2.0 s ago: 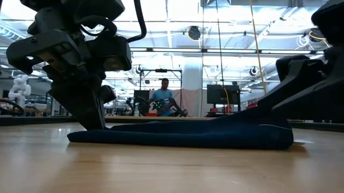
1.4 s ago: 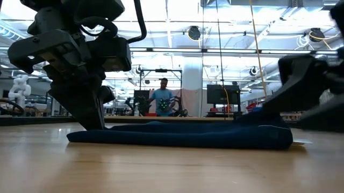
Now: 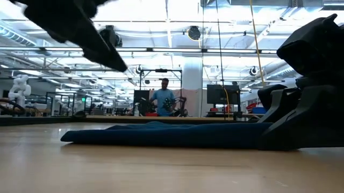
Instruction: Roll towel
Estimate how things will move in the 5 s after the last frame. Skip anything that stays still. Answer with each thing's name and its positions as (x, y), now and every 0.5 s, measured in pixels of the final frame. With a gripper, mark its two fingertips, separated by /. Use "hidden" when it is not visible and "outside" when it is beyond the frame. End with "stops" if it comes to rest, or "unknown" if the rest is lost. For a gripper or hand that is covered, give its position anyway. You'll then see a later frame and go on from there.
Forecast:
dark blue towel: (182, 135) (182, 135) (176, 134) (163, 131) (149, 129) (139, 129) (138, 132) (144, 127) (137, 127) (129, 128) (118, 131)
robot's left gripper: (124, 70)/(104, 52) (119, 124)/(88, 142) (114, 145)/(107, 149) (87, 123)/(87, 122) (63, 143)/(63, 143) (70, 125)/(70, 124) (68, 133)/(68, 133) (76, 114)/(76, 114) (74, 106)/(74, 106) (59, 116)/(58, 113) (47, 118)/(24, 95)
robot's right gripper: (252, 161)/(245, 156) (250, 160)/(244, 155) (249, 157)/(243, 153) (241, 137)/(237, 143) (229, 123)/(227, 133) (235, 128)/(232, 136) (239, 132)/(235, 140) (274, 101)/(241, 97) (223, 147)/(216, 136) (206, 155)/(206, 154) (198, 154)/(198, 154)

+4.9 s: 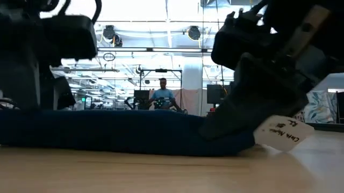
dark blue towel: (119, 132) (112, 129) (110, 128) (112, 129) (118, 131) (123, 128) (118, 110) (124, 124) (120, 132) (117, 133) (116, 133)
robot's left gripper: (46, 126)/(30, 107) (79, 61)/(55, 34) (63, 100)/(30, 88) (55, 128)/(34, 126) (42, 130)/(41, 129) (68, 138)/(68, 137) (78, 76)/(78, 75) (65, 112)/(65, 112) (41, 137)/(41, 137) (42, 139)/(42, 139) (43, 140)/(43, 139)
robot's right gripper: (201, 156)/(201, 156) (193, 154)/(193, 154) (195, 160)/(195, 160) (195, 160)/(195, 160) (211, 152)/(209, 155) (228, 96)/(215, 98) (244, 92)/(224, 85) (219, 117)/(208, 114) (212, 123)/(205, 124) (205, 98)/(188, 98) (184, 129)/(173, 114)

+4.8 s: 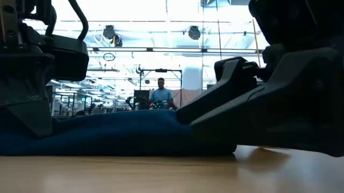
dark blue towel: (116, 133) (117, 133) (117, 132) (118, 132) (117, 133) (116, 135) (110, 139) (107, 134) (112, 138) stops
robot's left gripper: (43, 140)/(43, 139) (43, 140)/(43, 139) (43, 140)/(43, 139) (49, 140)/(50, 134) (48, 140)/(48, 134) (47, 141)/(48, 135) (47, 140)/(48, 134) (51, 120)/(50, 105) (67, 12)/outside (35, 87)/outside (29, 127)/outside
robot's right gripper: (185, 143)/(174, 128) (190, 142)/(179, 123) (190, 164)/(183, 146) (196, 143)/(189, 124) (200, 99)/(189, 88) (182, 151)/(173, 130) (174, 173)/(174, 152) (176, 180)/(178, 168) (175, 177)/(176, 171) stops

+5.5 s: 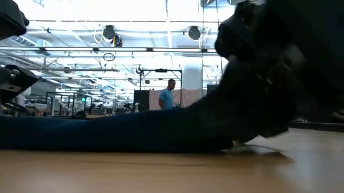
dark blue towel: (114, 132) (113, 133) (113, 134) (117, 136) (126, 136) (129, 136) (128, 136) (124, 136) (126, 135) stops
robot's right gripper: (165, 153)/(167, 153) (172, 135)/(172, 149) (149, 79)/(150, 89) (157, 155)/(158, 155) (171, 141)/(172, 142) (231, 70)/(217, 81) (236, 143)/(232, 141) (194, 140)/(194, 140) (213, 128)/(211, 126) (274, 86)/(251, 87) (207, 114)/(199, 98)

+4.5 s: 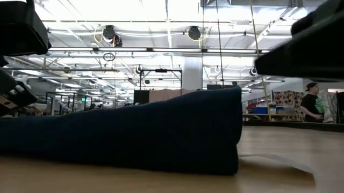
dark blue towel: (128, 135) (128, 136) (123, 138) (117, 137) (111, 134) (104, 127) (112, 131) (125, 139) (137, 147) (144, 142) (148, 135)
robot's left gripper: outside outside outside outside outside (35, 65)/outside (24, 113)/outside outside outside (42, 127)/(41, 125) (63, 126)/(63, 124)
robot's right gripper: (274, 86)/(251, 87) (207, 114)/(199, 98) (154, 136)/(162, 112) (148, 178)/(160, 160) (151, 174)/(157, 169) (147, 166)/(149, 165) (146, 165)/(148, 165) (141, 177)/(143, 178) outside (336, 176)/(278, 139) (222, 149)/(215, 123)

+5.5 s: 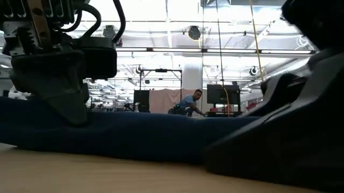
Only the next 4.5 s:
dark blue towel: (146, 136) (150, 133) (154, 132) (158, 131) (164, 130) (177, 130) (184, 130) (181, 131) (174, 133) (167, 136)
robot's left gripper: (81, 129)/(81, 127) (90, 93)/(77, 64) (69, 75)/(28, 60) (75, 106)/(39, 113) (70, 133)/(55, 136) (69, 143)/(68, 142) (86, 135)/(86, 135) (98, 130)/(98, 130) (97, 130)/(97, 130) (116, 120)/(111, 110)
robot's right gripper: (199, 177)/(201, 163) (200, 179)/(200, 178) (200, 190)/(201, 189) (199, 186)/(199, 186) (197, 183)/(197, 182) (236, 180)/(228, 164) (320, 114)/(267, 90) (236, 127)/(218, 101) (217, 166)/(214, 144) (218, 179)/(219, 160)

